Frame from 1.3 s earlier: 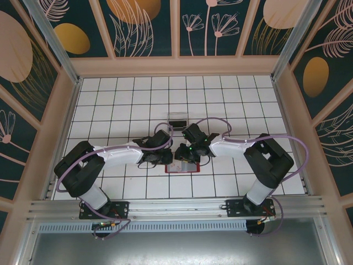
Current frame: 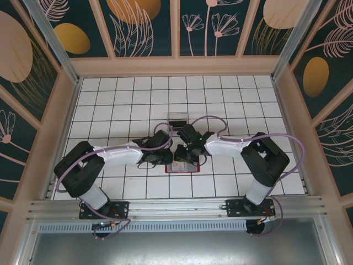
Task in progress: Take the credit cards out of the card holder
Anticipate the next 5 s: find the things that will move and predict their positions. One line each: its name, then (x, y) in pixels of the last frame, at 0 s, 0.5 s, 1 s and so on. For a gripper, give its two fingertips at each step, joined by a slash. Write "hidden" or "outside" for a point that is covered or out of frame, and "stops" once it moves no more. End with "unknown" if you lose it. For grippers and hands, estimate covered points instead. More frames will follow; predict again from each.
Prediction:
pale pink credit card: (178, 162) (178, 162) (179, 162) (179, 162) (180, 162) (182, 161) (184, 158) (185, 149) (186, 140) (183, 125) (179, 113)
robot's left gripper: (167, 160)/(170, 160) (167, 160)/(170, 160) (167, 160)/(170, 160) (167, 160)/(170, 160) (167, 160)/(170, 160) (167, 160)/(170, 160) (167, 160)/(170, 160) (167, 158)/(170, 158) (164, 157)/(168, 157) (160, 160)/(164, 160) (159, 160)/(162, 159)
robot's right gripper: (177, 159)/(182, 160) (180, 157)/(185, 158) (182, 160)/(186, 161) (181, 160)/(185, 161) (182, 160)/(183, 161) (187, 160)/(187, 160) (189, 158)/(189, 158) (192, 152)/(192, 152) (189, 138)/(189, 138) (186, 122)/(186, 122) (180, 113)/(181, 112)

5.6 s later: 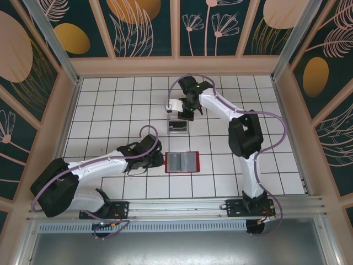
robot's left gripper: (157, 160)/(161, 160) (157, 160)/(161, 160) (157, 161)/(161, 160) (156, 161)/(160, 160) (156, 161)/(159, 160) (154, 157)/(158, 157) (153, 147)/(156, 147) (146, 140)/(149, 139) stops
robot's right gripper: (180, 117)/(180, 117) (179, 120)/(179, 117) (179, 115)/(179, 111) (178, 112)/(178, 107) (176, 112)/(177, 107) (180, 109)/(184, 106) (176, 124)/(180, 124) (171, 149)/(176, 149) (168, 158)/(173, 159) (163, 159)/(168, 160) (165, 162)/(171, 163)

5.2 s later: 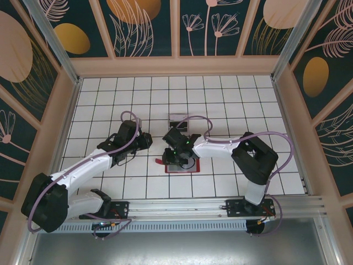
robot's left gripper: (146, 139)/(150, 138) (146, 139)/(150, 138) (148, 140)/(151, 139) (148, 141)/(152, 140) (151, 140)/(155, 140) (161, 144)/(165, 143) (169, 153)/(172, 153) (170, 157)/(172, 157) (170, 159)/(171, 159) (169, 161)/(170, 161) (168, 162)/(170, 162)
robot's right gripper: (166, 162)/(172, 163) (170, 163)/(176, 163) (175, 162)/(182, 161) (180, 161)/(188, 160) (185, 163)/(193, 161) (190, 161)/(200, 160) (187, 158)/(193, 159) (178, 159)/(180, 160) (182, 163)/(184, 164) stops

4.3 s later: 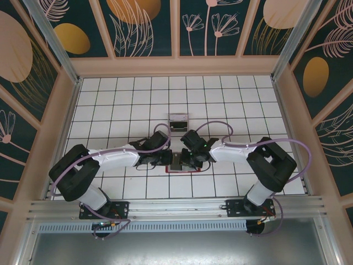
robot's right gripper: (182, 163)/(185, 164) (182, 162)/(185, 163) (180, 161)/(183, 162) (182, 159)/(186, 160) (178, 157)/(181, 158) (179, 158)/(182, 159) stops

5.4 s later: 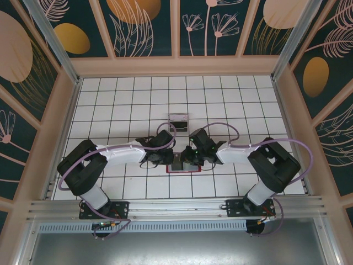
black credit card: (177, 162) (177, 162) (177, 161) (182, 160) (187, 158) (190, 151) (188, 142) (186, 134) (184, 128) (182, 127) (180, 125)
robot's left gripper: (168, 160)/(171, 160) (168, 160)/(171, 160) (168, 160)/(171, 160) (168, 160)/(171, 160) (168, 160)/(170, 160) (165, 158)/(168, 158) (163, 156)/(167, 156) (154, 156)/(158, 156) (153, 157)/(156, 157) stops
robot's right gripper: (181, 159)/(184, 160) (181, 160)/(183, 161) (182, 159)/(182, 159) (187, 159)/(187, 159) (192, 155)/(192, 155) (193, 151)/(194, 151) (194, 143)/(194, 142) (192, 135)/(192, 134) (183, 125)/(183, 125) (178, 121)/(178, 121) (179, 125)/(179, 124)

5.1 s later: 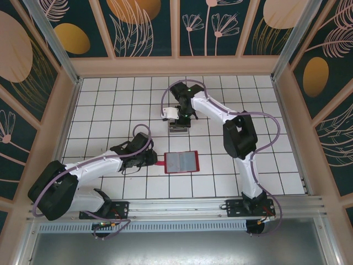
robot's left gripper: (151, 159)/(155, 158) (151, 159)/(155, 159) (151, 159)/(155, 159) (153, 157)/(157, 156) (157, 151)/(161, 151) (148, 140)/(152, 139) (137, 139)/(140, 138) (138, 141)/(141, 140) (138, 141)/(142, 140) stops
robot's right gripper: (179, 125)/(179, 125) (178, 126)/(178, 123) (179, 121)/(179, 118) (178, 112)/(180, 109) (183, 121)/(185, 121) (174, 148)/(178, 148) (165, 161)/(169, 161) (165, 162)/(169, 162) (166, 162)/(170, 162) (173, 161)/(178, 160) (178, 159)/(185, 158)

